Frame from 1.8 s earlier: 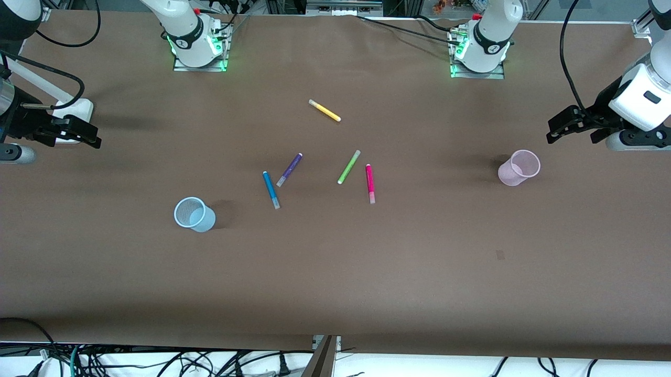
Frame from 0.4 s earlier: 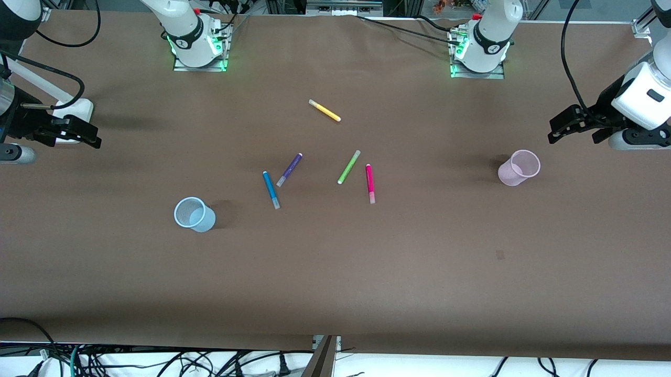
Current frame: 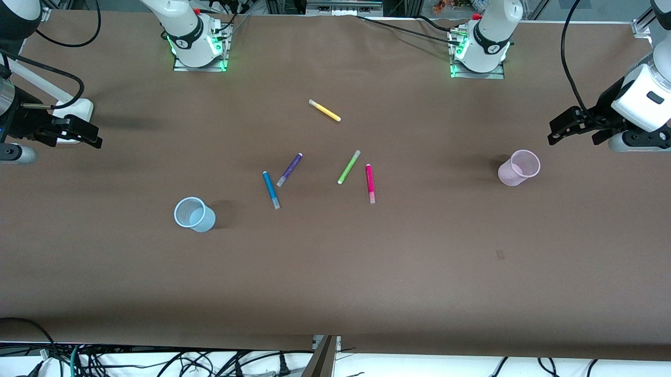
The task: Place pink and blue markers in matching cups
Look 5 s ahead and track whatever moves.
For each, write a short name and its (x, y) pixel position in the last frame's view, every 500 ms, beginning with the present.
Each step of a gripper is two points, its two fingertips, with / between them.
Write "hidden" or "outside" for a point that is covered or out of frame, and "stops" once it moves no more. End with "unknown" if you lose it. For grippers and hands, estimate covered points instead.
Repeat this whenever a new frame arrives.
robot's left gripper: (551, 141)/(592, 140) (546, 144)/(586, 144) (545, 145)/(584, 144) (545, 145)/(585, 144) (545, 145)/(584, 144) (544, 145)/(584, 144) (533, 140)/(572, 141) (494, 157)/(530, 160) (447, 178)/(479, 180) (404, 190)/(434, 190) (375, 193)/(402, 192)
robot's right gripper: (57, 143)/(98, 144) (73, 149)/(113, 149) (109, 161)/(148, 158) (170, 180)/(206, 173) (211, 200)/(243, 191) (237, 210)/(265, 201) (251, 209)/(277, 199) (260, 211)/(283, 202) (268, 208)/(278, 204) (272, 209)/(276, 207) (261, 221)/(265, 219)

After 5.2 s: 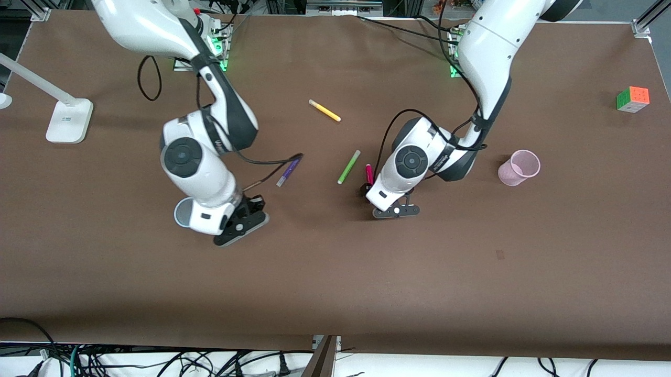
pink marker: (370, 183) (370, 183) hidden hidden (431, 174) (472, 180) hidden (528, 198) (525, 194) (522, 183) (523, 168)
robot's left gripper: (369, 194)/(396, 192) (362, 192)/(387, 190) (368, 193)/(378, 192) (372, 194)/(377, 193) (416, 190)/(422, 190) (459, 192)/(465, 195) (482, 193)/(488, 196) (520, 201)/(525, 206) (516, 197)/(518, 203) (519, 180)/(521, 186) (516, 167)/(518, 172)
robot's right gripper: (247, 226)/(251, 224) (229, 232)/(233, 229) (209, 235)/(211, 231) (207, 228)/(208, 223) (204, 222)/(206, 217) (200, 215)/(201, 210) (198, 222)/(201, 202) (171, 230)/(187, 204) (149, 220)/(174, 204) (125, 193)/(157, 188) (97, 144)/(134, 139)

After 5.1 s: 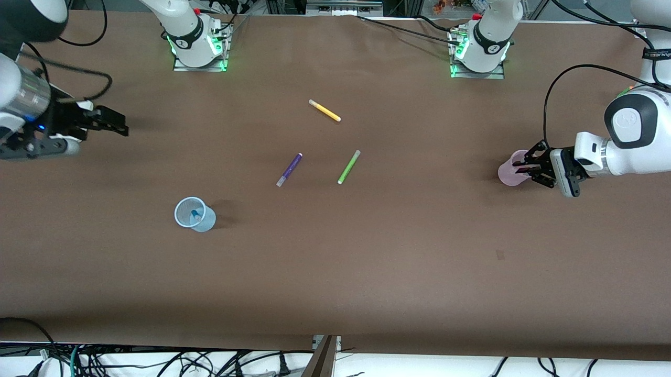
robot's left gripper: (515, 165)/(517, 171) (516, 165)/(517, 170) (508, 172)/(509, 177) (513, 171)/(516, 181) (527, 165)/(535, 193) (547, 159)/(562, 186) (558, 146)/(587, 167) (531, 132)/(571, 146) (518, 128)/(559, 139) (518, 129)/(559, 140) (510, 130)/(552, 140)
robot's right gripper: (87, 137)/(126, 133) (62, 119)/(104, 117) (60, 115)/(102, 114) (67, 116)/(109, 115) stops

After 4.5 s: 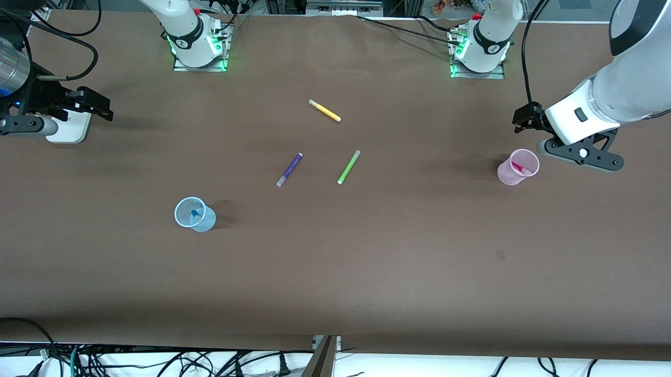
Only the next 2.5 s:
robot's left gripper: (518, 129)/(559, 140) (510, 130)/(552, 140) (527, 133)/(571, 141) (538, 127)/(582, 134) (537, 121)/(580, 126) (535, 128)/(577, 133)

